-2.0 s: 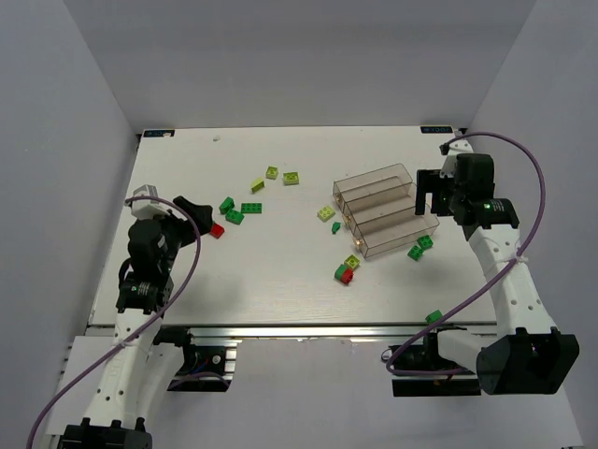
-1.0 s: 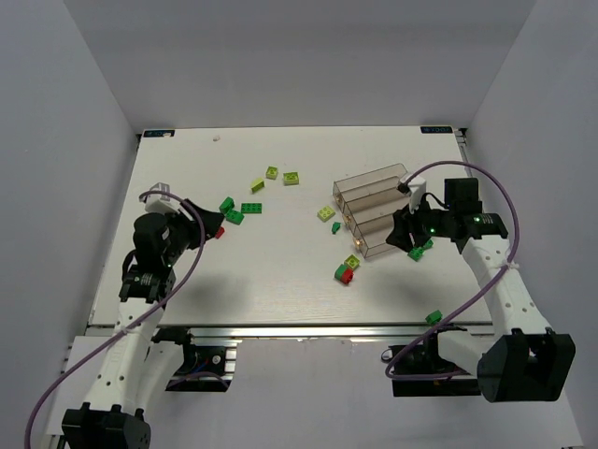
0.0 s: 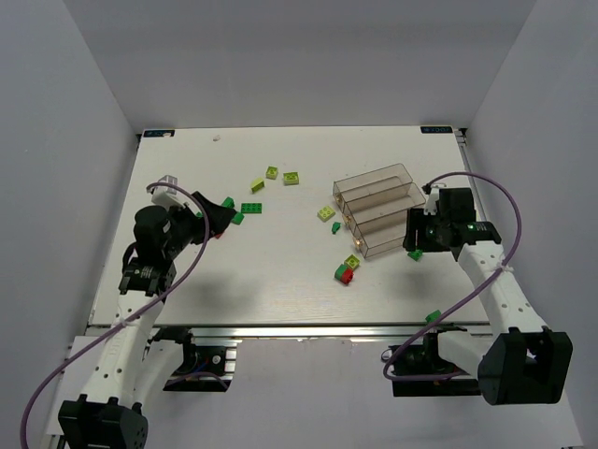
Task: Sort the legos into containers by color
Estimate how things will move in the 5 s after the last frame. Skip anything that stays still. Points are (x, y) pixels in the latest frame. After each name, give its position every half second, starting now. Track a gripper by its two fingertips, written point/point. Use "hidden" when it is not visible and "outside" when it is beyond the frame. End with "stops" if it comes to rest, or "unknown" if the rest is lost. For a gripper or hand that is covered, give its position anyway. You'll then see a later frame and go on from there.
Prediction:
green square brick: (416, 253) (416, 253) hidden hidden hidden hidden (413, 265) (413, 265) hidden (392, 240) hidden
robot's left gripper: (214, 218)/(234, 210) (215, 219)/(234, 209) (215, 221)/(234, 211) (216, 221)/(235, 211) (217, 224)/(236, 213) (218, 227)/(237, 216) (220, 226)/(238, 215) (220, 228)/(238, 217) (220, 227)/(239, 217) (224, 226)/(242, 215) (232, 227)/(248, 216)
robot's right gripper: (405, 244)/(425, 244) (402, 259)/(423, 249) (399, 266)/(416, 250) (401, 261)/(417, 244) (402, 259)/(418, 243) (400, 270)/(413, 255) (400, 273)/(416, 254) (404, 271)/(419, 253) (406, 270)/(411, 263) (392, 259)/(395, 249) (379, 186)/(388, 183)

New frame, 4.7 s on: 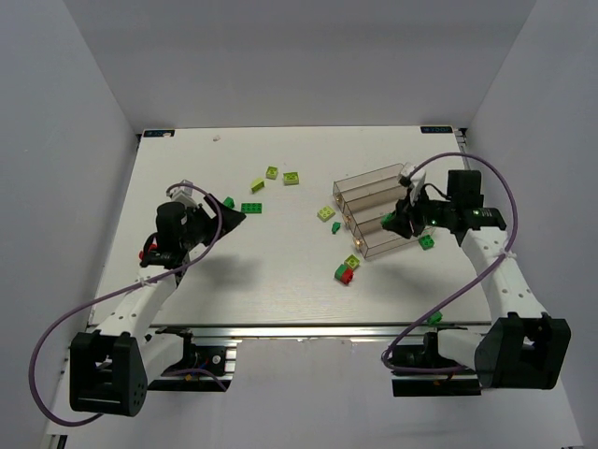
green square brick: (389, 221) hidden hidden hidden (384, 184) stops
robot's left gripper: (227, 226)/(244, 215) (237, 227)/(253, 217) (235, 234)/(251, 223) (234, 234)/(251, 223) (237, 236)/(253, 227) stops
robot's right gripper: (383, 225)/(389, 216) (380, 176)/(389, 174) (380, 176)/(390, 174) (375, 182)/(394, 174) (408, 224)/(428, 214) (417, 245)/(439, 240) stops

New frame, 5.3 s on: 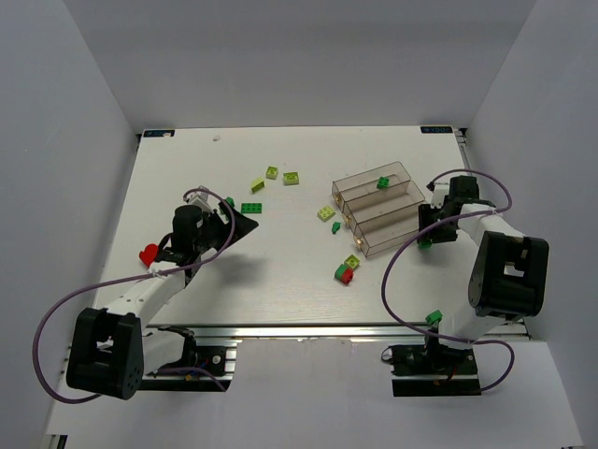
green square brick: (424, 242) (423, 243) (422, 246) (420, 251) (418, 256) (411, 242) (401, 221) (393, 202) (385, 184) (380, 182) (375, 188)
robot's left gripper: (240, 234)/(257, 223) (240, 234)/(257, 223) (240, 233)/(257, 222) (240, 232)/(256, 222) (240, 232)/(256, 221) (239, 231)/(256, 221) (241, 235)/(257, 225) (239, 231)/(256, 221) (237, 235)/(253, 224) (226, 222)/(245, 209) (204, 229)/(218, 220)
robot's right gripper: (419, 242)/(433, 241) (421, 242)/(431, 241) (420, 245)/(429, 245) (414, 258)/(427, 257) (407, 261)/(425, 259) (410, 259)/(420, 256) (394, 246)/(400, 239) (393, 192)/(401, 188) (383, 188)/(390, 185) (379, 186)/(391, 181) (381, 169)/(396, 157)

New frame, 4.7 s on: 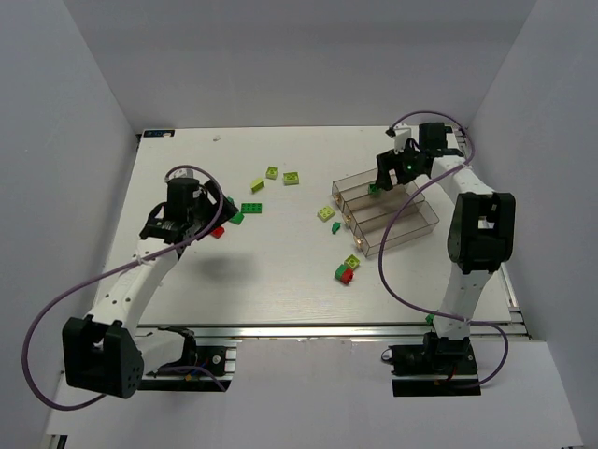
flat green rectangular brick: hidden (204, 221) (204, 221) (204, 221) (203, 221) (208, 213) (239, 214) (263, 211) (271, 208) stops
long red brick: (213, 229) (213, 229) (213, 229) (213, 229) (211, 231) (215, 221) (247, 221) (272, 218) (279, 215) (291, 214) (325, 198)
robot's left gripper: (215, 224)/(236, 209) (192, 234)/(208, 224) (189, 220)/(209, 208) (191, 232)/(210, 220) (195, 225)/(206, 218) (198, 215)/(207, 209) (245, 209)/(253, 204) (267, 197)/(271, 195) (274, 195)/(278, 194) stops
robot's right gripper: (377, 184)/(397, 175) (367, 178)/(371, 173) (348, 206)/(354, 194) (348, 212)/(355, 200) (349, 211)/(356, 199) (347, 217)/(353, 205) (303, 228)/(309, 220) (284, 226)/(282, 222) (280, 223)/(276, 221) (283, 223)/(281, 223) (315, 192)/(315, 191)

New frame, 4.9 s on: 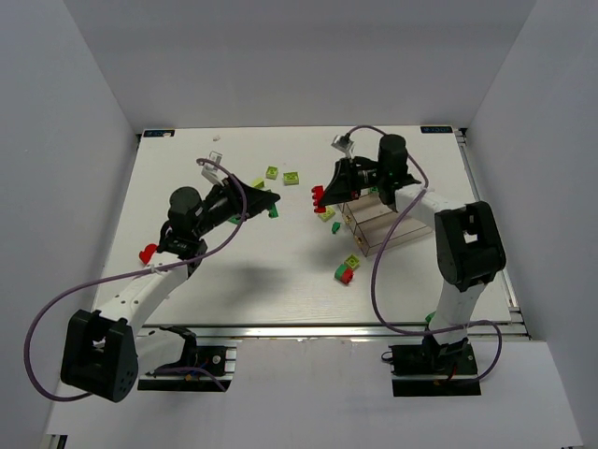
flat green rectangular brick: (272, 209) (272, 207) (287, 197) (310, 184) (341, 177) (349, 184) (357, 190) stops
long red brick: (319, 199) (352, 192) (364, 200) (367, 213) stops
robot's left gripper: (275, 197)/(279, 196) (274, 198)/(279, 197) (286, 195)/(292, 193) (311, 173)/(318, 171) (341, 171)/(349, 170) (354, 171)/(362, 170) (349, 170)/(364, 169) (318, 168)/(325, 168) (242, 216)/(262, 208) (232, 223)/(252, 212) (230, 226)/(251, 215)
robot's right gripper: (316, 202)/(314, 202) (350, 192)/(359, 188) (366, 196)/(375, 192) (361, 200)/(379, 192) (380, 186)/(382, 184) (374, 200)/(379, 196) (367, 214)/(377, 200) (362, 261)/(356, 237) (347, 280)/(345, 258) (346, 281)/(350, 262) (349, 287)/(354, 269)

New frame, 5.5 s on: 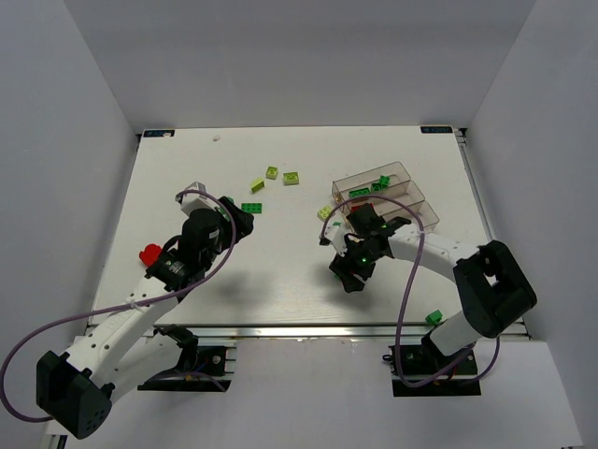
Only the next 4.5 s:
small green brick: (341, 271) hidden hidden (326, 255) (315, 239) (311, 235) (309, 234) (306, 229) (298, 219) (296, 216)
small red brick: hidden hidden hidden (333, 259) (324, 242) (320, 238) (319, 237) (320, 237) (338, 226) hidden
robot's left gripper: (230, 226)/(251, 215) (231, 227)/(251, 215) (241, 225)/(261, 215) (282, 228)/(296, 225) (298, 235)/(310, 233) (304, 234)/(314, 232) (309, 234)/(314, 233) (306, 231)/(311, 230) (295, 220)/(301, 219) (293, 218)/(299, 216)
robot's right gripper: (346, 290)/(354, 273) (343, 286)/(349, 273) (344, 284)/(348, 275) (330, 265)/(330, 253) (319, 245)/(320, 232) (313, 244)/(314, 231) (312, 243)/(314, 230) (313, 241)/(314, 228) (330, 238)/(333, 226) (360, 213)/(368, 206)

